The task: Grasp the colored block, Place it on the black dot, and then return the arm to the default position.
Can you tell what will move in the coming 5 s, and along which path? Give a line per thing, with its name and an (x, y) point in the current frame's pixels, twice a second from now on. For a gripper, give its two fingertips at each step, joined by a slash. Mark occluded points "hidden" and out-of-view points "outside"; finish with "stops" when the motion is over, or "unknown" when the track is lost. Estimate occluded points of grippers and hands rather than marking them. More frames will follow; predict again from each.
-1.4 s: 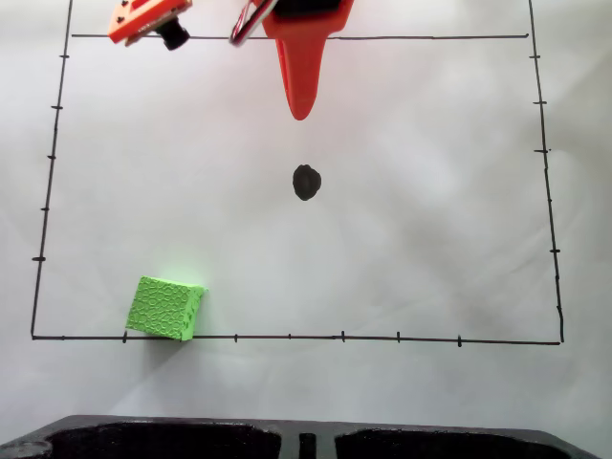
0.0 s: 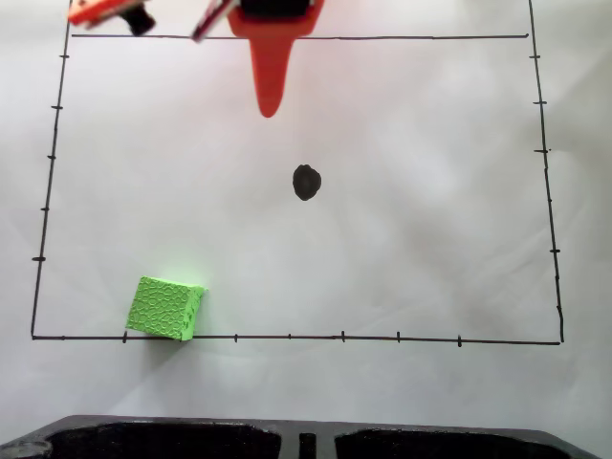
green textured block: (166, 308) (166, 308) (166, 308) (166, 308) (166, 308) (166, 308) (168, 307) (169, 286) (208, 261) (269, 222) (311, 185)
gripper: (268, 122)/(268, 122) (220, 147)/(220, 147) (135, 217)/(120, 241) (135, 243)/(88, 315) (172, 264)/(129, 340) (182, 274)/(143, 347) (189, 284)/(160, 346) (188, 281)/(174, 311) (220, 249)/(208, 279) (291, 204)/(286, 233) (320, 175)/(319, 203)

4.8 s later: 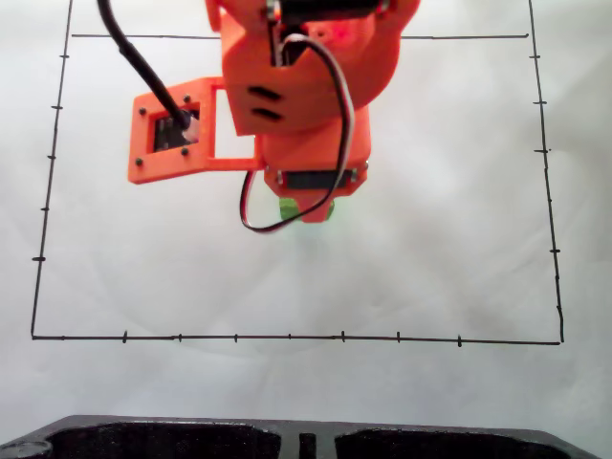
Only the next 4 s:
gripper: (313, 180)/(311, 209) (313, 164)/(310, 196) (309, 149)/(304, 224) (285, 92)/(297, 179) (234, 36)/(236, 63) (239, 56)/(239, 56) (246, 97)/(246, 98) (238, 125)/(238, 125) unknown

